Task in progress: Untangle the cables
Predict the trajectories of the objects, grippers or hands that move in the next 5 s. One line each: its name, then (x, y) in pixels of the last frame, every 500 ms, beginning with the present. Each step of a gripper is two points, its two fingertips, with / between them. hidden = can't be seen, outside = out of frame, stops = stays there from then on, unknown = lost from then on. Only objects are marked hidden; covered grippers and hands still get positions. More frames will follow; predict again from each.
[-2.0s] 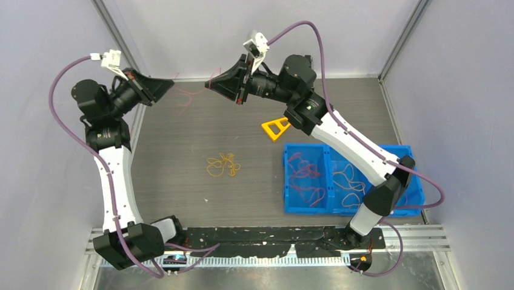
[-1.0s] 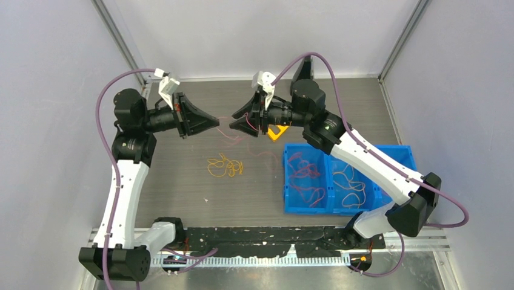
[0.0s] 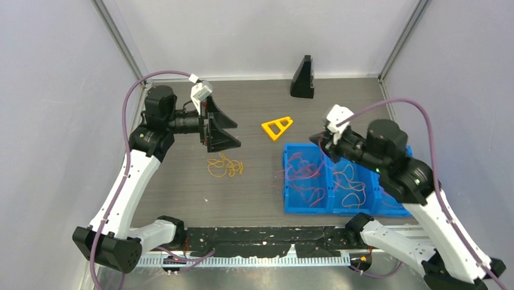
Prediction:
thin pink cable: (304, 166) (335, 152) (399, 161) (383, 169) (397, 149) (390, 152) (401, 163) (394, 166) (390, 171) (389, 175) (389, 176)
robot's left gripper: (238, 126)/(241, 142) (241, 122)/(246, 135) (243, 121)/(248, 133) (244, 118)/(249, 131) (245, 119)/(250, 130) (246, 117)/(251, 128) (247, 118)/(252, 128) (246, 119)/(251, 129) (245, 118)/(250, 129) (239, 116)/(249, 124) (209, 149)/(223, 146)
robot's right gripper: (310, 137)/(310, 136) (372, 106)/(373, 106) (427, 95)/(429, 95) (431, 124)/(431, 124) (471, 83)/(472, 83) (469, 95)/(470, 95) (487, 95)/(488, 95) (423, 139)/(424, 139) (399, 162)/(402, 162) (386, 162)/(410, 157) (330, 143)/(347, 133)

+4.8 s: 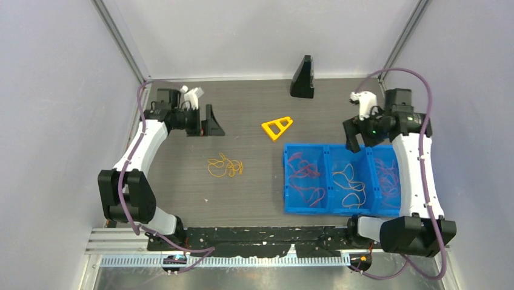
thin yellow cable: (225, 166) (225, 166) (225, 166) (225, 166) (227, 166) (239, 158) (250, 141) (297, 143) (347, 152) (348, 161) (348, 171)
robot's left gripper: (210, 134)/(225, 133) (210, 156)/(217, 154) (207, 157)/(215, 156) (208, 163)/(217, 161) (214, 165)/(222, 159) (217, 158)/(217, 158) (220, 133)/(221, 133) (284, 120)/(284, 120) (343, 144)/(343, 145) (348, 153)/(351, 160) (325, 129)/(333, 145)
robot's right gripper: (347, 147)/(367, 137) (270, 136)/(280, 128) (240, 163)/(248, 156) (237, 167)/(243, 162) (240, 166)/(240, 166) (251, 166)/(251, 165) (304, 115)/(304, 115) (343, 126)/(344, 126) (363, 158)/(364, 158) (362, 166)/(362, 167) (349, 170)/(350, 171)

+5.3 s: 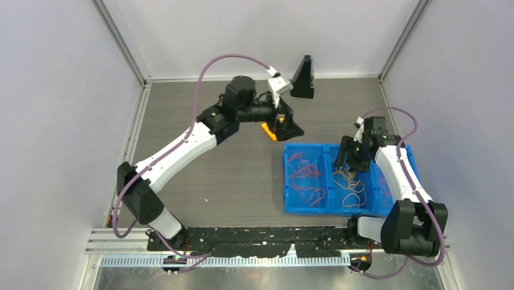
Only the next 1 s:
robot's left gripper: (294, 112)/(305, 131) (210, 110)/(226, 117) (175, 151)/(196, 150)
robot's right gripper: (335, 166)/(349, 170) (334, 118)/(355, 117) (329, 124)/(348, 122)

